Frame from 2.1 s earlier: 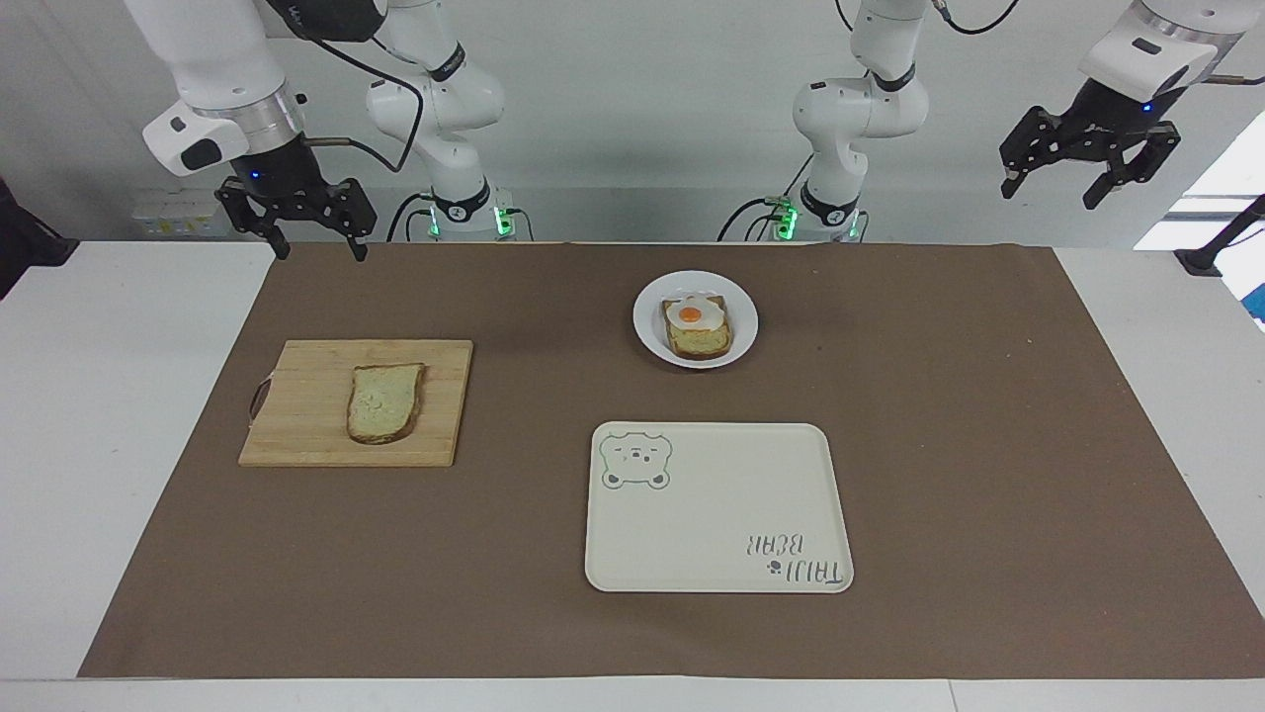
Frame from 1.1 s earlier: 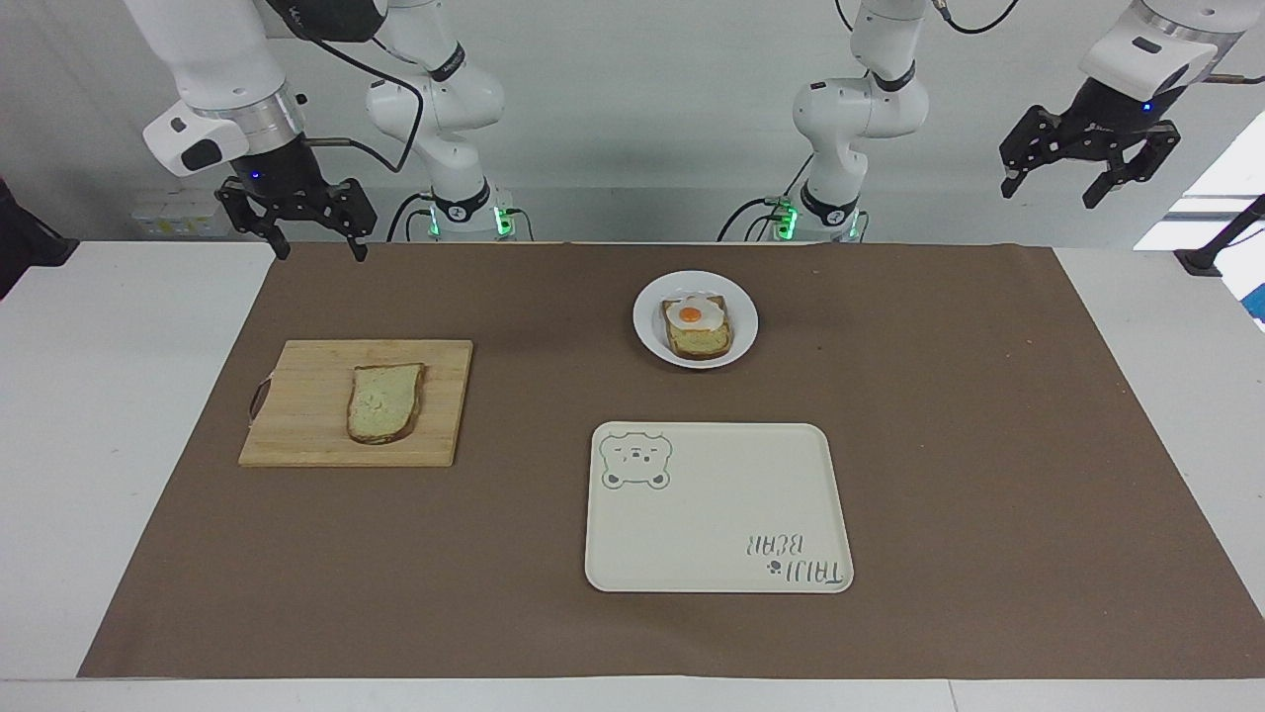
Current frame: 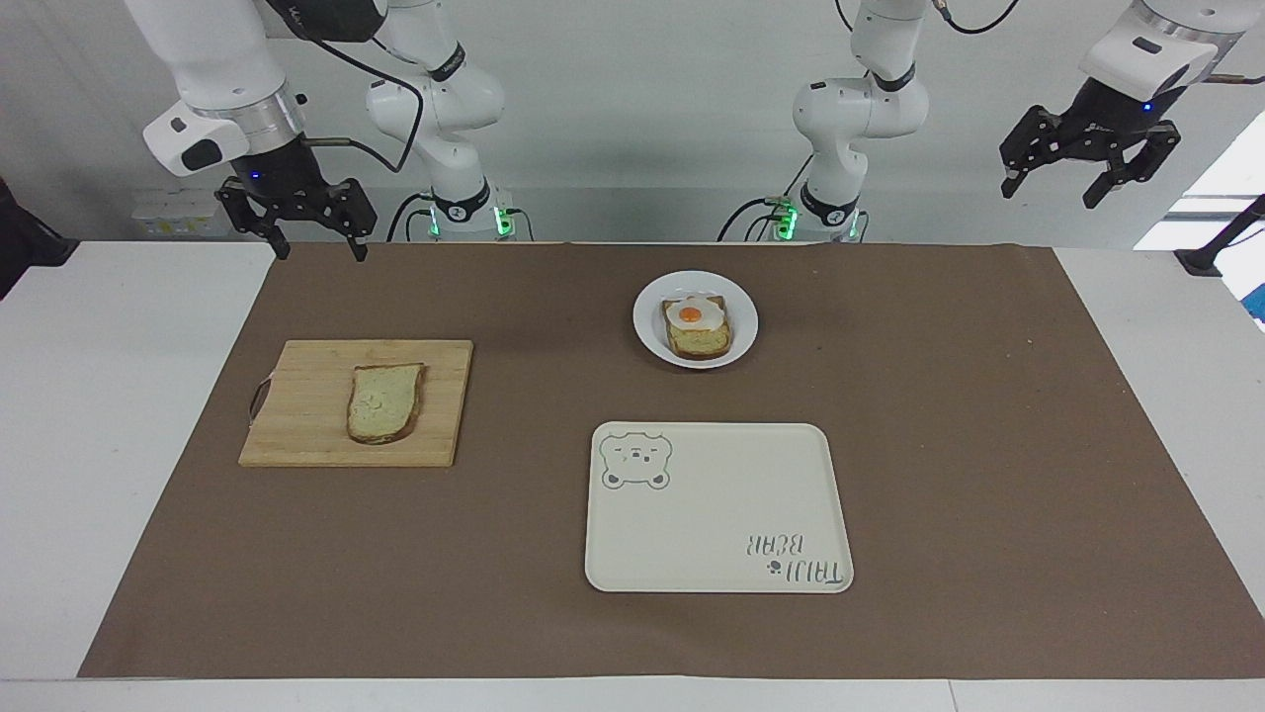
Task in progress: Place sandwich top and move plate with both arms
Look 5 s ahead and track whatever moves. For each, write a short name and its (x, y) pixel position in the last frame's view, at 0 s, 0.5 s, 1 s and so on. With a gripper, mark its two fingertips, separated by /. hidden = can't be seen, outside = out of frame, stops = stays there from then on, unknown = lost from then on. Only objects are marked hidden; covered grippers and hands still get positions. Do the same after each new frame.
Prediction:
robot's right gripper: (287, 254)/(360, 256) (287, 255)/(359, 257) (285, 273)/(358, 275) (283, 287)/(357, 289) (283, 292)/(357, 294) (289, 305)/(361, 308) (292, 348)/(362, 347) (315, 404)/(379, 403) (300, 412)/(358, 410) (324, 412)/(378, 411) (344, 418)/(394, 411)

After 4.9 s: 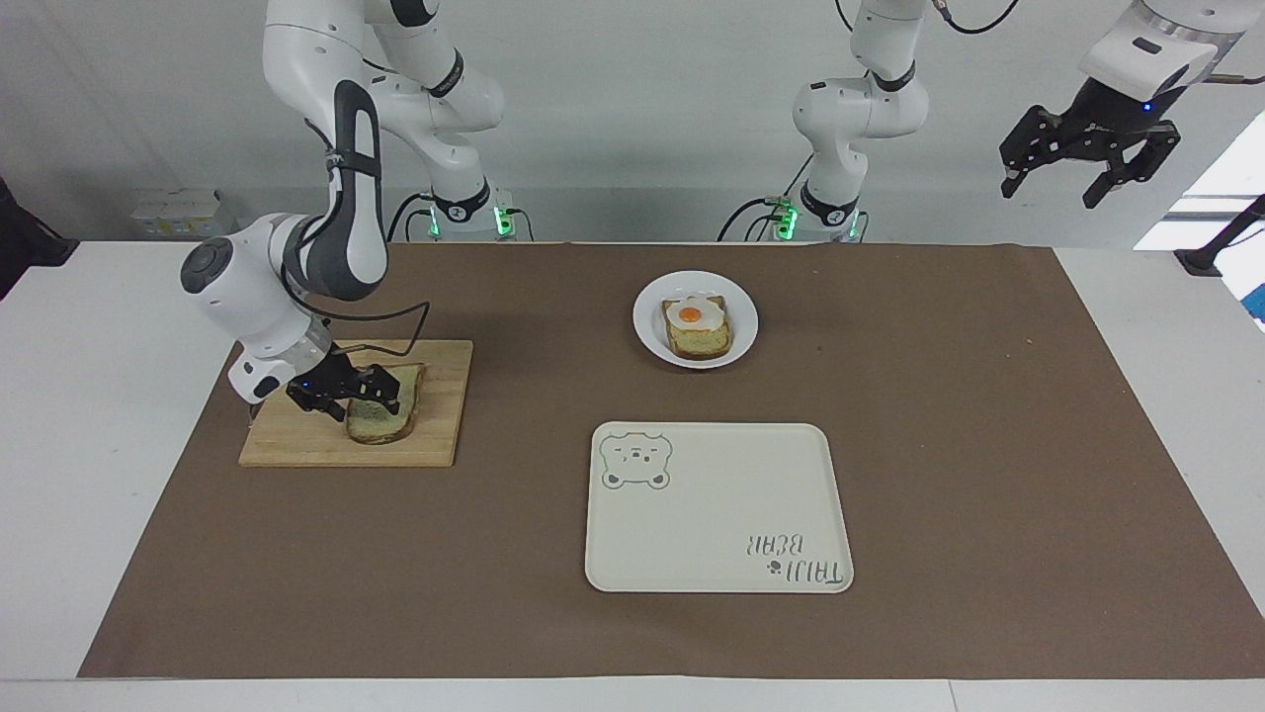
plain bread slice: (385, 401) (385, 401) (386, 402) (388, 403) (389, 400) (391, 378) (426, 351) (517, 330) (592, 309) (633, 292) (682, 297)
robot's left gripper: (1010, 192)/(1087, 200) (1010, 192)/(1087, 200) (1010, 192)/(1087, 200) (1010, 192)/(1087, 200) (1010, 192)/(1087, 200) (1009, 191)/(1085, 199) (1009, 191)/(1086, 199) (1007, 189)/(1083, 198) (992, 176)/(1066, 186) (1002, 185)/(1078, 195) (1008, 198)/(1084, 206)
robot's right gripper: (344, 417)/(395, 410) (343, 416)/(392, 410) (348, 414)/(390, 409) (365, 414)/(375, 413) (368, 410)/(376, 409) (366, 388)/(374, 386) (400, 360)/(408, 357) (493, 342)/(501, 340) (574, 316)/(582, 314) (609, 302)/(617, 300) (667, 304)/(675, 302)

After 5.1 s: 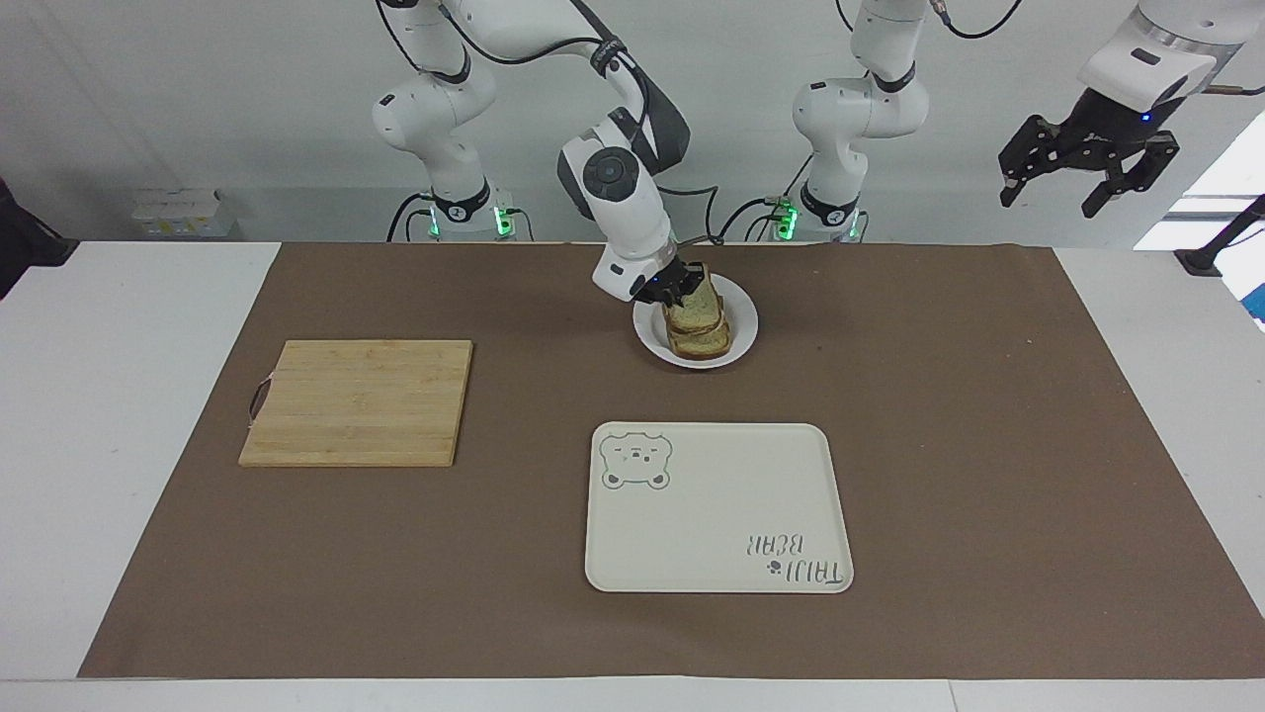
robot's left gripper: (1010, 201)/(1086, 209) (1012, 200)/(1090, 209) (1015, 200)/(1093, 209) (1015, 200)/(1093, 209) (1015, 200)/(1093, 209) (1015, 200)/(1093, 209) (1012, 198)/(1089, 207) (1008, 196)/(1085, 206) (983, 192)/(1056, 206) (912, 206)/(969, 233) (849, 258)/(887, 287)
robot's right gripper: (671, 306)/(679, 304) (684, 319)/(691, 318) (673, 329)/(705, 323) (618, 348)/(672, 341) (542, 349)/(602, 346) (445, 323)/(507, 319) (366, 322)/(428, 321) (314, 310)/(383, 314) (259, 286)/(327, 291) (234, 279)/(303, 284) (209, 260)/(284, 262)

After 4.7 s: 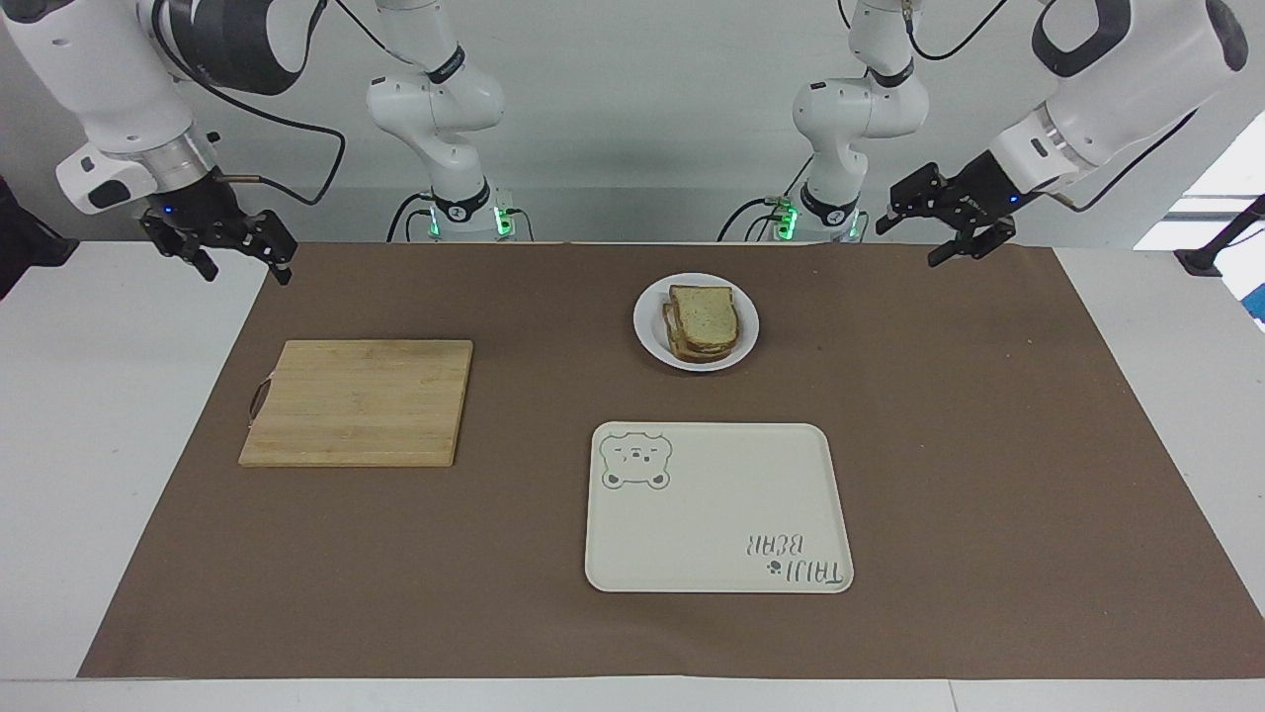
robot's left gripper: (881, 231)/(929, 260) (828, 270)/(855, 295) (798, 291)/(812, 312) (781, 307)/(791, 327) (757, 321)/(765, 336) (748, 321)/(755, 334) (747, 322)/(754, 333) (740, 318)/(747, 330) (737, 321)/(738, 322) (735, 319)/(736, 320) (746, 337)/(747, 338)
robot's right gripper: (214, 276)/(283, 279) (220, 240)/(301, 239) (239, 226)/(319, 223) (254, 235)/(331, 231) stops

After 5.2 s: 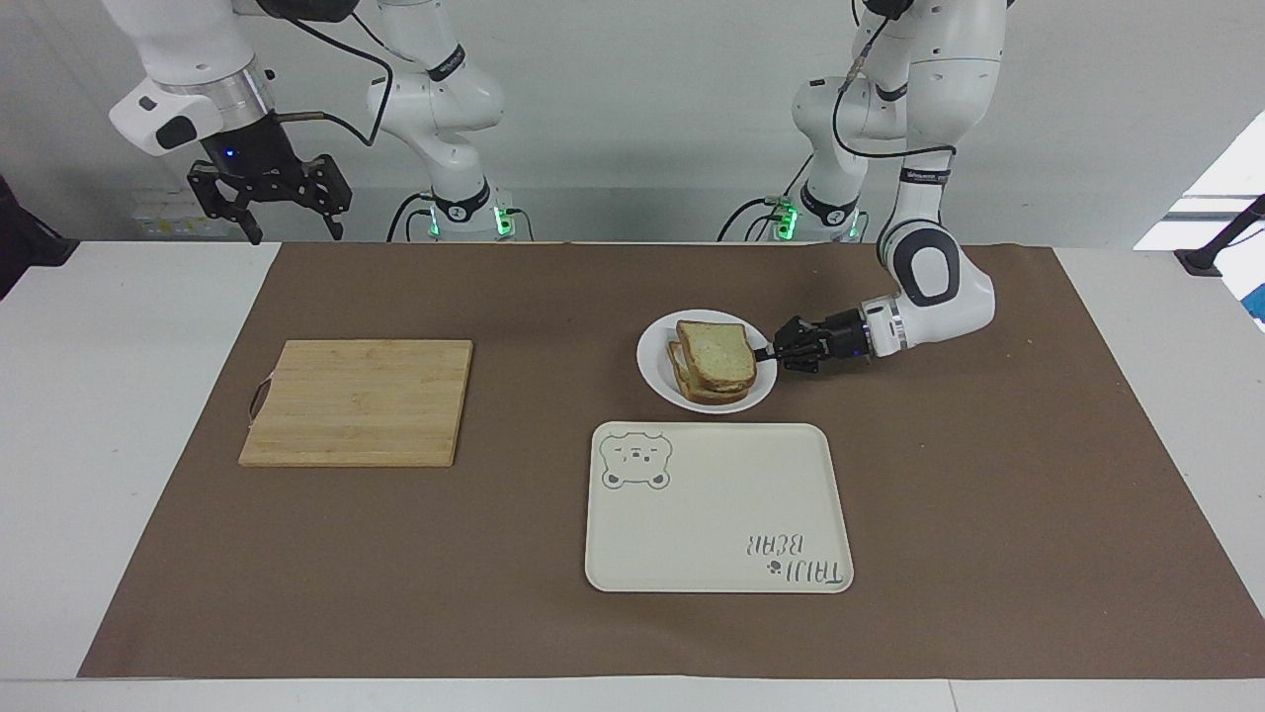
plain bread slice: (715, 354) (729, 424) (733, 477) stops
white round plate: (706, 362) (721, 432) (725, 485) (711, 483) stops
toast with fried egg: (708, 370) (723, 440) (727, 494) (713, 493) stops
robot's left gripper: (755, 361)/(755, 362) (777, 429)/(778, 430) (777, 470)/(778, 471) (763, 469)/(764, 469) (773, 472)/(785, 477) (833, 473)/(865, 483) (915, 450)/(983, 466) (1013, 331)/(1091, 344) (1020, 220)/(1096, 234) (999, 187)/(1073, 202) (1006, 190)/(1080, 199)

